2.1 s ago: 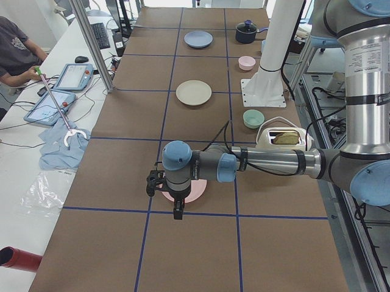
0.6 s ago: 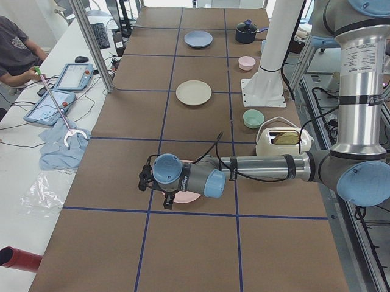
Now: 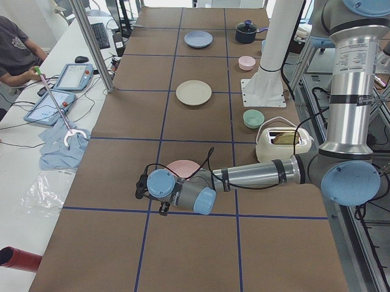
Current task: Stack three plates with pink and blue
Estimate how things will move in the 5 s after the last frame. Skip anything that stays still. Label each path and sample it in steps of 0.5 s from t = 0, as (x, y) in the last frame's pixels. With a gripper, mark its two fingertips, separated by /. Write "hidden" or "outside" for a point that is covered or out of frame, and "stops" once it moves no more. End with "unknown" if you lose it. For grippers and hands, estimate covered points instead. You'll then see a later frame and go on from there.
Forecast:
pink plate: (184, 181) (184, 181) (184, 181) (184, 181) (184, 181) (184, 179) (184, 169) (181, 156) (177, 143) (173, 130) (176, 117)
robot's left gripper: (167, 209)/(172, 188) (173, 205)/(176, 186) (177, 206)/(179, 188) (178, 206)/(180, 194) (180, 203)/(180, 200) (181, 200)/(182, 199) (181, 191)/(181, 189) (176, 173)/(177, 172) (174, 155)/(174, 154) (174, 152)/(174, 151) (174, 151)/(174, 150)
robot's right gripper: (195, 8)/(196, 4) (195, 8)/(196, 4) (195, 9)/(195, 5) (195, 13)/(194, 9) (195, 15)/(194, 11) (195, 18)/(194, 14) (192, 20)/(191, 16) (190, 25)/(189, 20) (191, 31)/(189, 26) (194, 35)/(193, 31) (194, 34)/(194, 34)

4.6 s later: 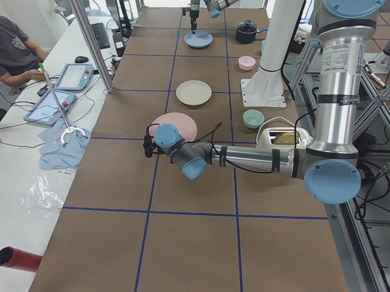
pink plate: (173, 129) (176, 115) (180, 101) (183, 87) (189, 87) (194, 88) stops
blue plate: (198, 39) (197, 38) (195, 37) (194, 35) (191, 34) (188, 32) (187, 32) (186, 43) (187, 64) (191, 74) (195, 82)
robot's left gripper: (174, 152)/(174, 151) (174, 151)/(174, 150) (178, 132)/(178, 131) (186, 106)/(186, 105) (194, 98)/(194, 97) (198, 101)/(198, 100) (199, 103)/(197, 94) (189, 111)/(186, 96) (176, 127)/(175, 111) (173, 132)/(172, 116) (172, 133)/(172, 117)
robot's right gripper: (194, 35)/(193, 32) (194, 34)/(194, 34) (195, 33)/(195, 33) (192, 30)/(192, 30) (190, 28)/(190, 28) (188, 27)/(188, 27) (187, 27)/(187, 27) (185, 38)/(185, 38) (189, 58)/(189, 58) (194, 71)/(194, 71) (196, 74)/(196, 74)

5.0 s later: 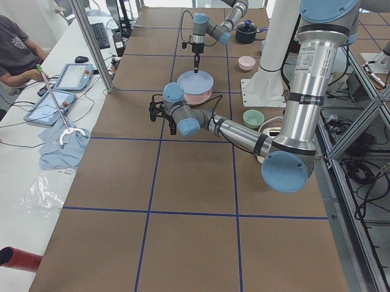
robot's left gripper: (172, 132)/(172, 117) (172, 139)/(173, 123) (167, 148)/(168, 131) (151, 176)/(159, 158) (146, 201)/(157, 183) (152, 215)/(162, 196) (162, 219)/(169, 199) (170, 216)/(176, 195) stops
robot's right gripper: (196, 74)/(196, 74) (193, 74)/(194, 71) (182, 57)/(185, 53) (183, 37)/(183, 31) (187, 22)/(185, 16) (193, 19)/(192, 13) (193, 13)/(193, 7) (195, 8)/(197, 3) (195, 3)/outside stops

